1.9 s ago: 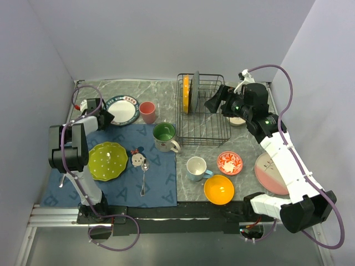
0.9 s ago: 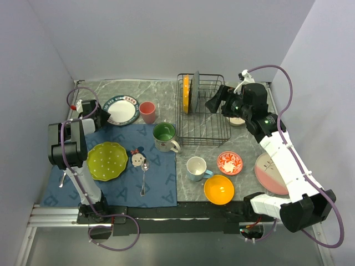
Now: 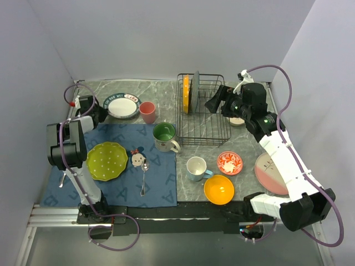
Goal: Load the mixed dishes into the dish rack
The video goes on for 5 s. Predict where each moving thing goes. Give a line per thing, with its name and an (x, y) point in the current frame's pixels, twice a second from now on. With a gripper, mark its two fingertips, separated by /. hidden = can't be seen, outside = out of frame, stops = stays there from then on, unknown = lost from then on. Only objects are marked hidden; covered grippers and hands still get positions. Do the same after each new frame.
white plate with green lettered rim: (122, 106) (121, 97) (124, 85) (138, 86) (148, 94) (153, 101) (154, 101) (154, 99) (155, 102) (159, 99) (162, 92)
robot's left gripper: (108, 112)/(108, 112) (106, 101)/(106, 101) (105, 91)/(105, 90) (119, 88)/(119, 88) (129, 96)/(130, 96) (133, 100)/(133, 99) (134, 100)/(134, 100) (134, 99)/(135, 99) (136, 95)/(136, 95) (136, 95)/(139, 91) (123, 90)/(135, 79)
robot's right gripper: (206, 104)/(221, 107) (205, 104)/(220, 107) (192, 103)/(209, 101) (164, 116)/(181, 102) (143, 126)/(156, 107) (139, 133)/(147, 114) (145, 121)/(156, 105) (149, 118)/(157, 106) (153, 114)/(153, 114) (154, 111)/(154, 110) (157, 104)/(158, 104)

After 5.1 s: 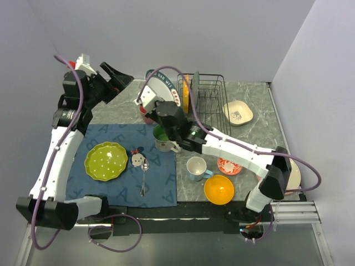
white plate with green lettered rim: (163, 91) (188, 84) (213, 76) (220, 76) (213, 83) (207, 90) (203, 93) (201, 94) (199, 94) (200, 95) (203, 95)
robot's left gripper: (120, 89)/(132, 77) (109, 85)/(123, 74) (110, 88)/(124, 77) (111, 91)/(125, 80) (113, 93)/(127, 82) (113, 93)/(127, 83) (114, 94)/(128, 83) (115, 94)/(129, 84) (114, 94)/(129, 84) (114, 95)/(128, 84) (113, 98)/(128, 87)
robot's right gripper: (159, 103)/(159, 102) (185, 88)/(186, 87) (214, 77)/(215, 77) (221, 83)/(221, 83) (206, 93)/(207, 94) (203, 91)/(203, 91) (201, 90)/(201, 90) (198, 92)/(199, 92) (197, 92)/(207, 94) (199, 80)/(214, 83) (211, 81)/(228, 85)

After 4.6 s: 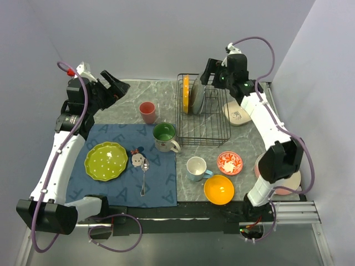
robot's left gripper: (114, 96)/(128, 85) (113, 98)/(127, 88) (112, 100)/(127, 90) (112, 100)/(127, 90) (112, 101)/(127, 90) (112, 101)/(127, 90) (112, 102)/(127, 92) stops
robot's right gripper: (202, 78)/(219, 81) (211, 83)/(227, 87) (212, 90)/(223, 95) (218, 91)/(226, 95) (214, 93)/(221, 97) (211, 90)/(215, 93) (198, 91)/(203, 92) (192, 89)/(197, 90) (193, 88)/(203, 90) (202, 83)/(214, 86) (234, 99)/(245, 104)

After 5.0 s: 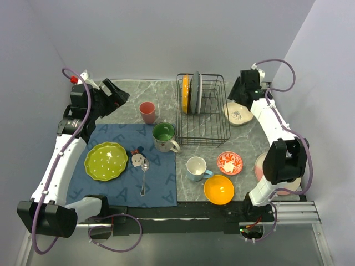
cream square dish: (237, 113) (237, 113) (237, 113) (238, 113) (243, 115) (248, 118) stops
robot's right gripper: (233, 97)/(244, 102) (243, 112)/(250, 116) (245, 113)/(252, 117) (248, 115)/(254, 119) (254, 123)/(260, 127) (259, 122)/(266, 128) (237, 109)/(248, 114) (230, 118)/(240, 122) (234, 121)/(238, 122) (237, 118)/(238, 118) (236, 117)/(239, 117)

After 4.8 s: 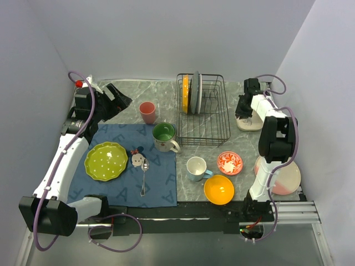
cream square dish: (249, 119) (249, 119) (249, 119) (249, 119) (249, 121) (249, 122) (249, 120) (244, 110) (231, 99) (218, 91) (211, 91)
robot's right gripper: (237, 117)/(239, 118) (233, 117)/(235, 118) (234, 118)/(236, 118) (236, 117)/(238, 117) (236, 118)/(237, 118) (238, 117)/(238, 117) (241, 110)/(241, 110) (244, 99)/(244, 99) (228, 93)/(228, 93) (219, 84)/(219, 84) (215, 85)/(215, 85)

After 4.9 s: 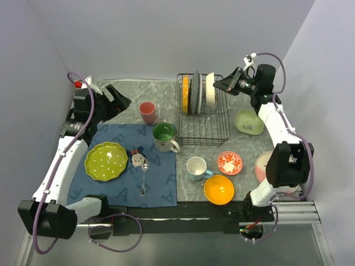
cream square dish: (211, 90) (209, 92) (208, 94) (208, 97) (208, 96) (208, 97) (208, 98) (208, 96) (207, 93) (207, 96) (209, 98)
robot's right gripper: (214, 84)/(214, 84) (216, 89)/(216, 89) (213, 86)/(213, 86) (213, 89)/(213, 89) (213, 88)/(213, 88) (210, 88)/(211, 89) (201, 92)/(204, 95) (204, 89)/(209, 93) (206, 89)/(208, 90) (206, 91)/(209, 92) (205, 94)/(214, 98)

